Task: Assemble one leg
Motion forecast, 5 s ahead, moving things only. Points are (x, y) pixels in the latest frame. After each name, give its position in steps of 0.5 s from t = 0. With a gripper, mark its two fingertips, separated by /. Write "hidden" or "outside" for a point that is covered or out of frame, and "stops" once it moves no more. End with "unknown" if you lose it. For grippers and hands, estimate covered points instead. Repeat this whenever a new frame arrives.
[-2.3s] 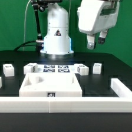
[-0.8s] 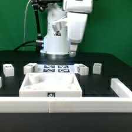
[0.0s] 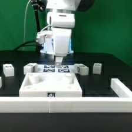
white square tabletop: (51, 86) (51, 86) (51, 86) (54, 86) (61, 86) (75, 87) (88, 88) (91, 89) stops
gripper: (58, 67)/(56, 62) (53, 79)/(53, 72) (55, 81)/(56, 75) (55, 78)/(55, 78) (56, 78)/(56, 78) (78, 80)/(77, 79) (90, 81)/(90, 80) (92, 84)/(88, 78) (91, 83)/(87, 76) (92, 64)/(90, 60) (89, 60)/(91, 57)

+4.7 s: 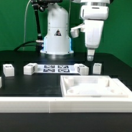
gripper: (90, 60)/(90, 56) (86, 60)/(92, 57) (86, 63)/(100, 61) (85, 61)/(103, 60) (87, 61)/(104, 61) (89, 61)/(106, 61) (87, 62)/(105, 61) (88, 61)/(105, 61) (91, 64)/(108, 65) (91, 66)/(107, 68) (94, 67)/(105, 68)

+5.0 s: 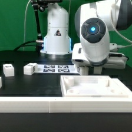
white table leg with markers: (98, 68) (98, 68) (99, 55) (98, 57) (97, 51) (99, 51) (101, 50) (102, 50) (103, 50) (103, 51) (108, 56)
gripper: (94, 67)/(105, 68) (96, 68)/(103, 68) (96, 55)/(103, 55) (96, 56)/(104, 56) (94, 51)/(102, 50) (94, 54)/(102, 53) (97, 49)/(106, 48) (99, 50)/(107, 49) (98, 48)/(108, 48) (98, 49)/(108, 49) (103, 56)/(113, 55)

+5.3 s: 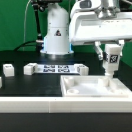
white table leg with markers: (112, 60) (113, 64) (114, 67) (116, 73) (117, 78) (116, 79) (116, 79) stops
gripper: (106, 59)/(116, 59) (107, 62)/(118, 62) (108, 66)/(119, 65) (109, 73)/(119, 72) (110, 77)/(121, 76) (111, 78)/(121, 77) (104, 79)/(127, 77) (105, 73)/(128, 71) (104, 74)/(127, 72) (104, 73)/(128, 70) (110, 73)/(121, 71)

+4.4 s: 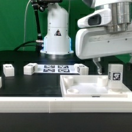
gripper: (105, 73)/(128, 70) (109, 73)/(123, 71) (110, 73)/(121, 72) (109, 74)/(120, 73) (109, 74)/(117, 74) (106, 73)/(124, 74) (104, 74)/(130, 73) (109, 73)/outside (107, 75)/(130, 72) (112, 74)/(122, 73) (110, 74)/(122, 74)

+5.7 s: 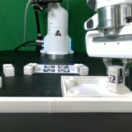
gripper: (114, 74)/(123, 75) (108, 74)/(126, 76) (102, 74)/(128, 75) (104, 74)/(129, 74) (104, 75)/(126, 73) (110, 74)/(121, 74) (111, 74)/(123, 75) (114, 74)/(123, 76) (112, 74)/(125, 76) (105, 75)/(130, 76) (105, 75)/(130, 75)

